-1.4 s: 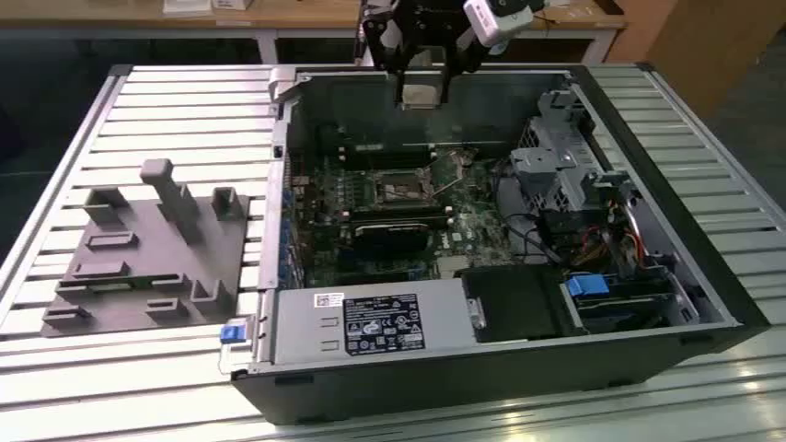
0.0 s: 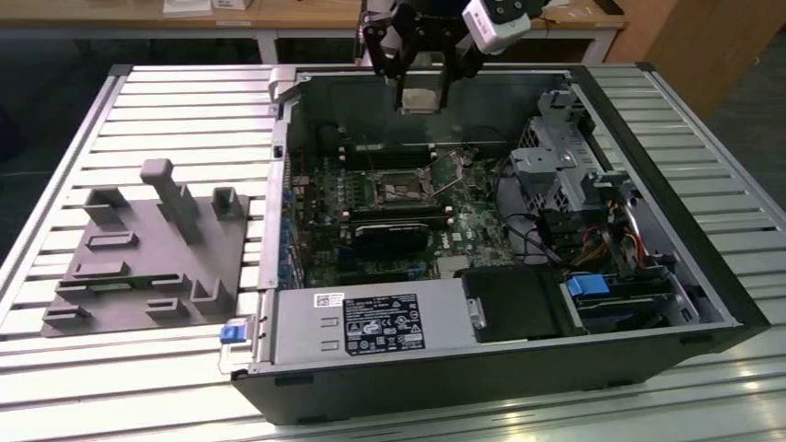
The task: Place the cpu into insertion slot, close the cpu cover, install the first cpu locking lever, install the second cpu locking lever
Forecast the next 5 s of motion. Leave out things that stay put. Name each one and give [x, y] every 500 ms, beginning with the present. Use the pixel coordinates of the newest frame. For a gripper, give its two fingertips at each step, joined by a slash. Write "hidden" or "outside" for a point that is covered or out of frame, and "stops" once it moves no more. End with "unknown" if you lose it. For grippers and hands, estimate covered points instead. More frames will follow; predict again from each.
square silver CPU: [420, 101] [419, 107] [419, 112] [418, 118] [418, 124] [418, 128] [418, 132] [418, 135] stops
gripper: [439, 102]/[402, 102] [439, 106]/[402, 106] [438, 112]/[401, 112] [437, 121]/[401, 121] [436, 127]/[401, 127] [437, 132]/[402, 132] [436, 137]/[402, 138] [437, 139]/[402, 139] stops

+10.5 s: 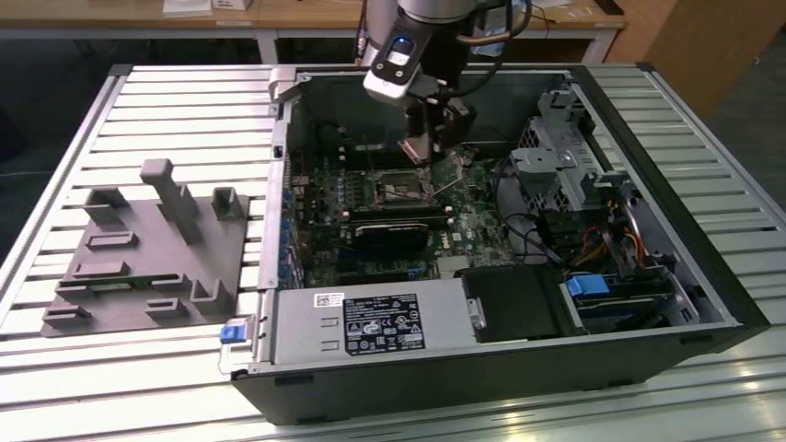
square silver CPU: [420, 149] [419, 149] [419, 150] [419, 151] [420, 153] [420, 155] [421, 157] [421, 161] [421, 165] [420, 168] [420, 172]
gripper: [436, 160]/[419, 139] [435, 162]/[420, 140] [432, 163]/[419, 141] [431, 165]/[418, 143] [433, 166]/[420, 144] [434, 168]/[422, 146] [432, 172]/[423, 150] [430, 176]/[422, 153] [429, 180]/[422, 158] [429, 184]/[421, 161] [428, 187]/[421, 165]

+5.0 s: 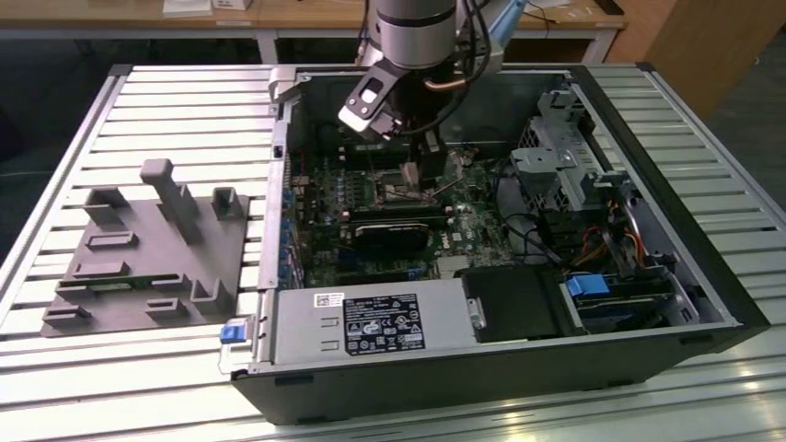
square silver CPU: [420, 172] [419, 173] [418, 175] [417, 176] [414, 176] [411, 177] [409, 178] [406, 180] [404, 181] stops
gripper: [428, 187]/[421, 165] [427, 190]/[420, 168] [427, 191]/[419, 169] [425, 190]/[418, 168] [422, 189]/[416, 167] [419, 190]/[412, 168] [414, 192]/[408, 170] [411, 194]/[405, 173] stops

